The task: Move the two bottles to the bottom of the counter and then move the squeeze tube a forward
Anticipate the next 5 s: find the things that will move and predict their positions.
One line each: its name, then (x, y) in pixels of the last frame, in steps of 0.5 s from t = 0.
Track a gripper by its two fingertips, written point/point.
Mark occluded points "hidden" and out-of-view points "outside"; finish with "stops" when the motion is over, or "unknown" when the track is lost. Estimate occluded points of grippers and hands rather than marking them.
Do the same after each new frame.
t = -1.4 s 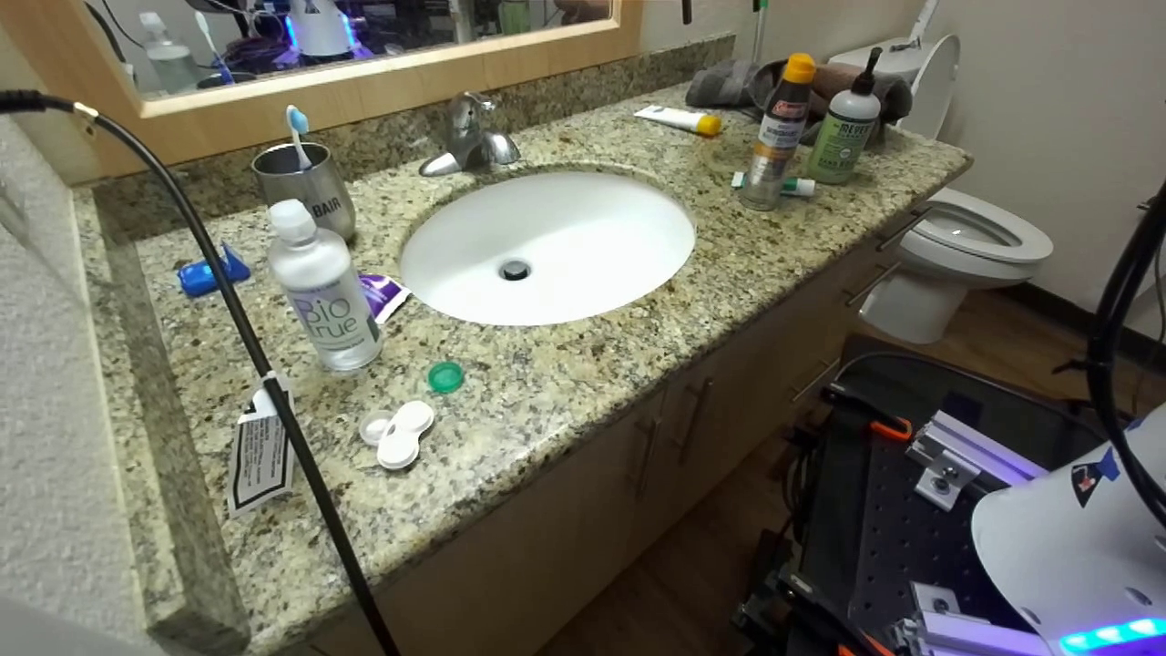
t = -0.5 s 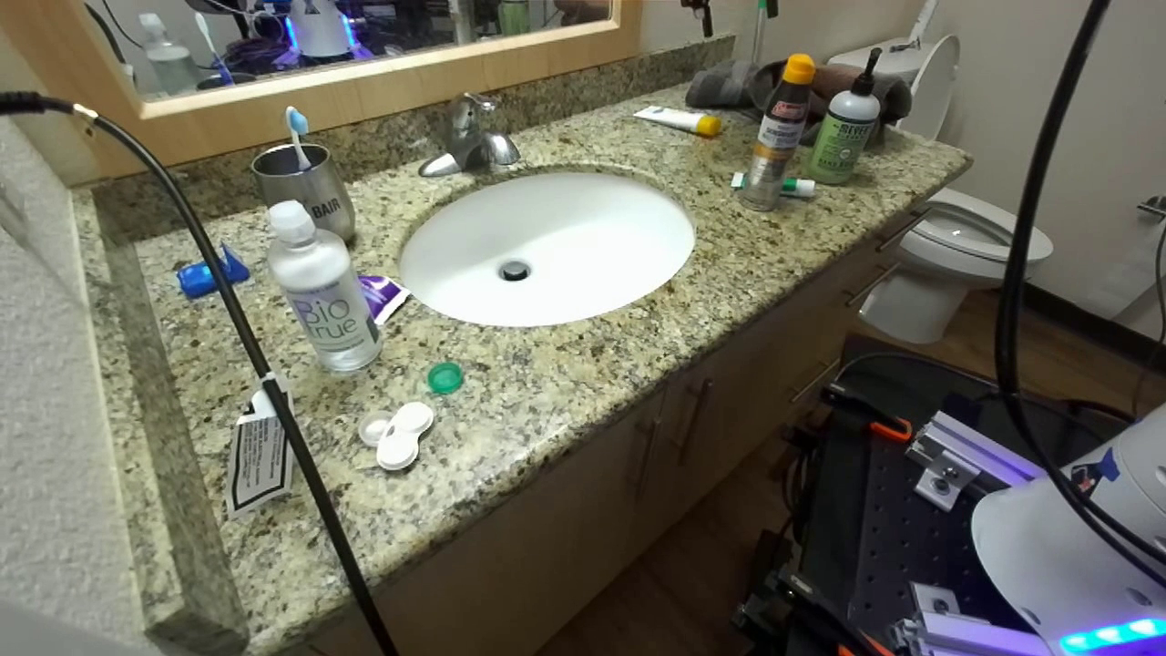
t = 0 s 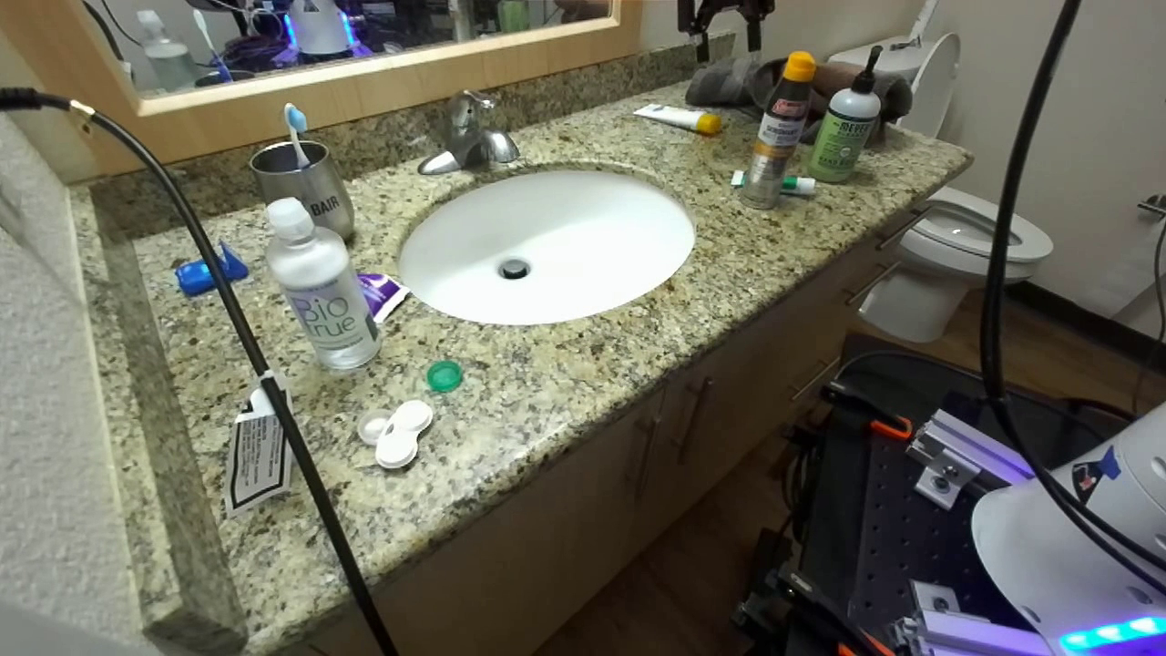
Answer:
gripper: (752, 52)/(707, 64) (731, 61)/(679, 70) (711, 62)/(667, 72) (691, 80)/(658, 94) (694, 85)/(661, 101) (703, 93)/(672, 112) (711, 109)/(680, 126) (714, 121)/(694, 133) (736, 119)/(719, 127) (672, 48)/(656, 54) outside

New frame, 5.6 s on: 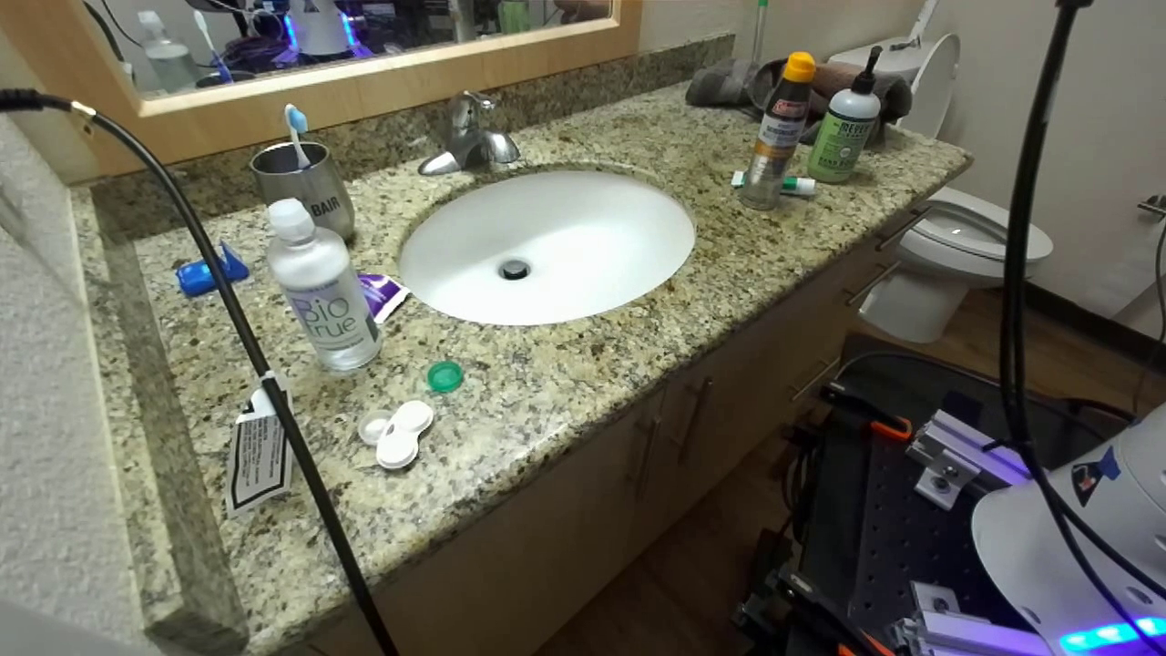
white squeeze tube with yellow cap: hidden hidden (572, 18) (579, 22) (579, 22) (579, 22) (585, 28) (635, 95) (673, 117) (683, 117) (691, 112)
gripper: outside outside (609, 3)/(612, 17) (607, 9)/(612, 23) (607, 9)/(612, 23) (607, 9)/(612, 23) (608, 10)/(613, 24) (654, 85)/(665, 94) (691, 115)/(708, 120) (689, 114)/(706, 118) (694, 107)/(715, 108)

